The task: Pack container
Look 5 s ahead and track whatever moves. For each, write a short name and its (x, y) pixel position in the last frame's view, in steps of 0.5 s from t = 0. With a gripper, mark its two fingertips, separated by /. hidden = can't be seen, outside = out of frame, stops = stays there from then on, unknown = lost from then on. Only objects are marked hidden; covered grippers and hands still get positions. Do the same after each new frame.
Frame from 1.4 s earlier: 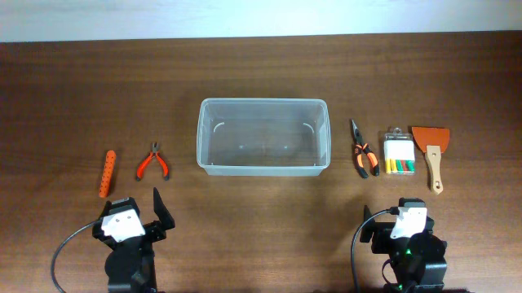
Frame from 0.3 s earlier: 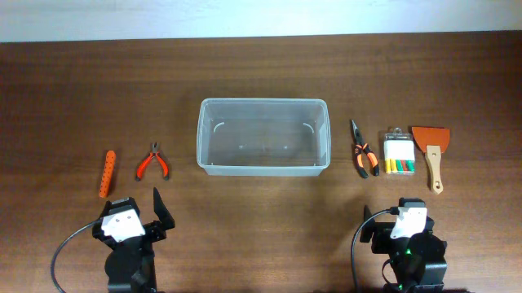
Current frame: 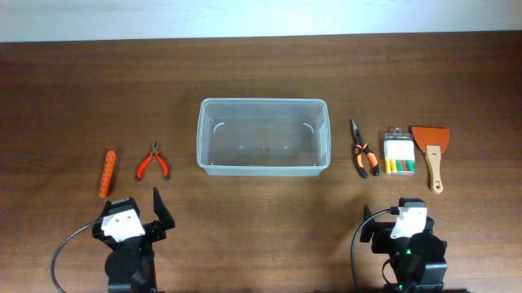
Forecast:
robot's left gripper: (112, 202)/(154, 190) (113, 201)/(156, 190) (97, 174)/(145, 163) (90, 115)/(140, 109) (96, 115)/(146, 115) (101, 117)/(149, 116) stops
robot's right gripper: (367, 208)/(407, 208) (364, 208)/(404, 207) (368, 194)/(411, 191) (382, 144)/(431, 145) (439, 142)/(484, 155) (426, 156)/(464, 162) (416, 155)/(450, 158) (417, 154)/(446, 156) (419, 155)/(442, 158) (421, 158)/(438, 161) (424, 159)/(435, 161)

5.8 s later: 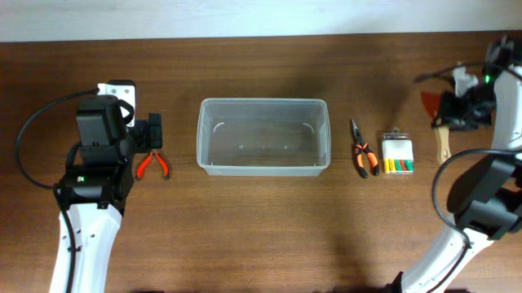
orange scraper with wooden handle: (441, 121) (335, 72) (310, 99) (284, 126) (279, 137) (279, 143) stops
robot's right gripper: (433, 124)/(442, 126) (324, 82)/(331, 78) (275, 124)/(277, 117) (284, 137)/(284, 131) (283, 123)/(297, 89) (369, 73)/(411, 65) (398, 116)/(434, 126) (386, 146)/(422, 150) (377, 154)/(411, 156) (382, 154)/(405, 157) (383, 154)/(404, 157)

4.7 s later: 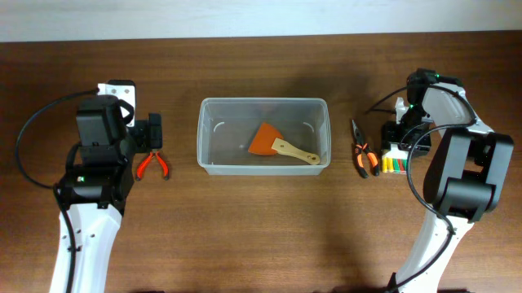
clear pack of colorful screwdrivers: (396, 152) (400, 138) (347, 138) (295, 137) (242, 137) (242, 141) stops
robot's right gripper: (383, 154)/(405, 157) (387, 138)/(408, 141) (324, 86)/(347, 76) (257, 138)/(264, 119) (245, 145)/(247, 127) (247, 148)/(253, 114) (305, 72)/(341, 42) (382, 107)/(420, 110) (372, 152)/(400, 152) (366, 162)/(388, 160) (368, 160)/(387, 158)

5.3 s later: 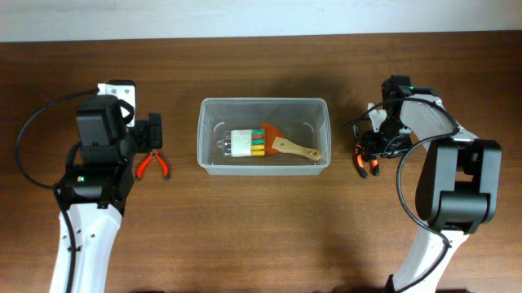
orange and black needle-nose pliers: (364, 151) (366, 151) (367, 142) (367, 132) (330, 121) (281, 115) (284, 136) (286, 128) stops
robot's left gripper: (101, 117)/(149, 117) (101, 117)/(149, 117) (101, 117)/(149, 117) (101, 117)/(149, 117) (101, 117)/(149, 117) (101, 117)/(149, 117) (101, 117)/(149, 117) (101, 117)/(149, 117) (99, 111)/(148, 110) (115, 152)/(156, 146) (145, 174)/(179, 166)
robot's right gripper: (367, 161)/(386, 158) (370, 160)/(381, 159) (367, 162)/(372, 161) (368, 160)/(370, 160) (363, 82)/(363, 82) (293, 121)/(293, 121) (294, 130)/(293, 118) (303, 96)/(331, 67) (405, 71)/(447, 82) (423, 75)/(462, 93) (422, 75)/(462, 93)

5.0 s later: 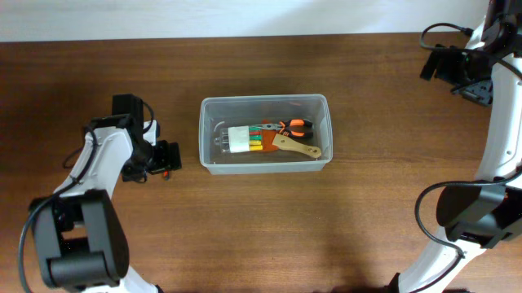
small red cutting pliers: (153, 163) (153, 163) (153, 163) (152, 163) (151, 162) (149, 147) (146, 90) hidden hidden (237, 129) (237, 129)
robot's left gripper: (145, 174)/(179, 166) (153, 176)/(180, 168) (153, 174)/(173, 168) (152, 173)/(166, 169) (156, 166)/(161, 165) (160, 160)/(162, 159) (168, 73)/(170, 73) (237, 104)/(238, 106) (240, 128)/(243, 136) (191, 87)/(221, 116) (71, 139)/(114, 139)

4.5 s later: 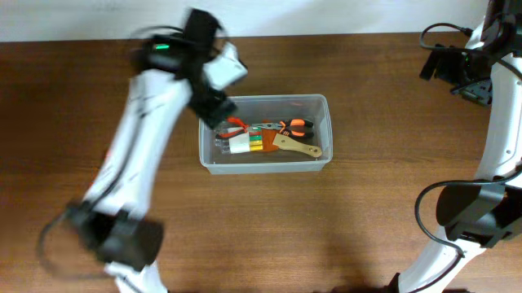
orange bit holder strip: (107, 173) (107, 173) (107, 173) (107, 173) (135, 153) (202, 108) (261, 85) (284, 143) (284, 165) stops
robot's left gripper: (191, 87)/(221, 116) (71, 139)/(114, 139) (97, 176)/(124, 173) (100, 175)/(118, 174) (108, 171)/(110, 171) (130, 70)/(133, 71) (279, 81)/(281, 84) (292, 140)/(292, 144) (283, 109)/(295, 141) (112, 31)/(166, 57) (24, 78)/(89, 84)
robot's right gripper: (422, 75)/(461, 93) (422, 75)/(461, 94) (422, 75)/(461, 94) (422, 76)/(461, 94) (421, 76)/(461, 94) (421, 76)/(461, 94) (421, 76)/(461, 94) (422, 75)/(461, 94) (420, 76)/(459, 95) (421, 40)/(466, 52) (474, 112)/outside

